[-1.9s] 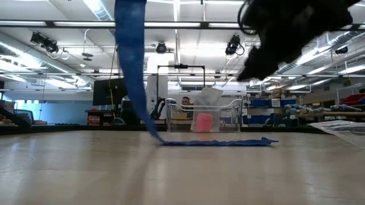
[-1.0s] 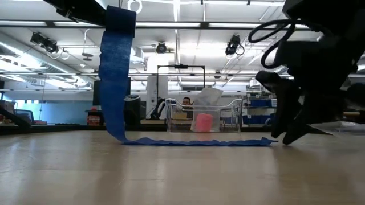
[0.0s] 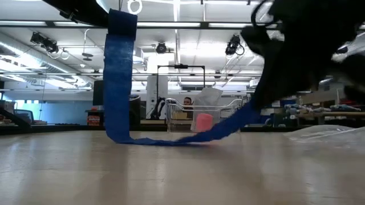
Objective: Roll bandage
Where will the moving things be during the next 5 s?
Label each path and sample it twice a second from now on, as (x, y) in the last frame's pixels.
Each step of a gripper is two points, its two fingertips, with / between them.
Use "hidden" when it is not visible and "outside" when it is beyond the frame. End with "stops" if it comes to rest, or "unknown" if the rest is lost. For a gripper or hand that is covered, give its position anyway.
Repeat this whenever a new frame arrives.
blue bandage: (124, 101) (166, 67) (145, 20) (147, 17) (136, 3) hidden hidden (137, 46) (140, 41) (145, 33) (150, 26)
robot's left gripper: (121, 29)/(121, 28) (118, 50)/(118, 50) (123, 61)/(123, 61) (134, 65)/(134, 65) (136, 7)/(135, 6) outside outside outside outside outside outside
robot's right gripper: (251, 108)/(250, 108) outside outside outside outside outside outside outside outside outside/(184, 3) (161, 25)/(170, 41)

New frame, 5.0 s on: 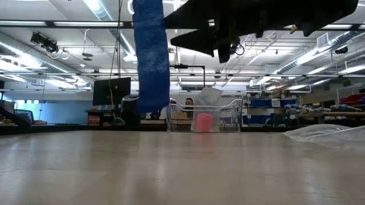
blue bandage: (150, 26) (150, 23) (149, 21) (142, 16) (131, 8) (136, 20) (144, 29) (155, 30) (162, 28) (163, 21) (164, 13)
robot's left gripper: outside outside outside outside (121, 3)/(122, 2) (121, 46)/(121, 47) (134, 60)/(134, 60) (148, 54)/(148, 54) (156, 64)/(157, 64) (168, 56)/(169, 55) (166, 47)/(166, 46)
robot's right gripper: (161, 25)/(170, 41) (162, 5)/(171, 30) (149, 36)/(159, 54) (141, 67)/(142, 68) outside outside outside outside outside outside outside

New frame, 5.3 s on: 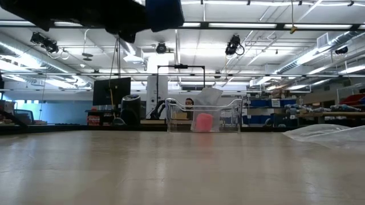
blue bandage: (164, 9) (162, 11) (159, 14) (138, 9) (150, 5) (156, 6) (166, 11) (175, 15) (176, 17) (162, 15) (155, 8)
robot's left gripper: (166, 20)/(165, 19) outside outside outside outside outside outside outside outside (143, 6)/(144, 5) (154, 14)/(154, 14)
robot's right gripper: outside outside outside outside outside outside outside (172, 35)/(172, 35) (188, 29)/(188, 29) outside outside

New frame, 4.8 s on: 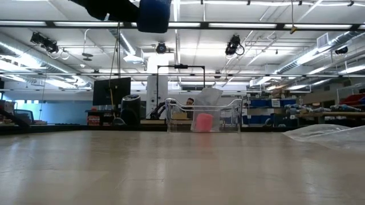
blue bandage: (154, 14) (156, 1) hidden hidden hidden hidden hidden hidden hidden hidden hidden
robot's left gripper: (150, 23)/(150, 23) outside outside outside outside outside outside outside outside outside outside

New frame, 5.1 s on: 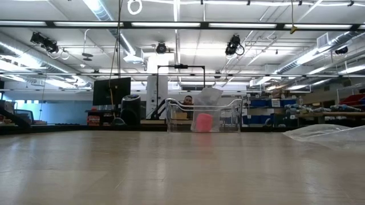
blue bandage: hidden hidden hidden hidden (183, 91) (196, 123) (201, 124) (202, 125) (206, 126) (215, 126) (213, 126)
robot's left gripper: outside outside outside (166, 3)/(166, 3) (178, 111)/(179, 112) (195, 124)/(195, 125) (195, 129)/(195, 130) (193, 131)/(194, 134) (181, 121)/(181, 125) (174, 113)/(173, 115) (162, 81)/(157, 77)
robot's right gripper: outside outside outside outside (206, 27)/(206, 36) (188, 65)/(188, 65) (178, 102)/(178, 102) (185, 111)/(185, 111) (190, 115)/(190, 115) (188, 85)/(188, 87) (286, 84)/(279, 87)

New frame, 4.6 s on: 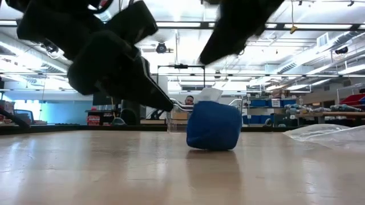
clear plastic bag: (332, 136) (332, 136) (335, 138) (325, 101) (320, 41) (317, 13) (328, 4) hidden hidden (282, 3) (270, 17)
robot's left gripper: (172, 108)/(172, 111) (156, 58)/(152, 54) (145, 44)/(141, 39) outside outside outside outside outside outside outside outside
robot's right gripper: (200, 63)/(199, 66) (295, 105)/(287, 107) (324, 132)/(310, 134) (302, 93)/(300, 93) outside outside outside outside outside outside outside

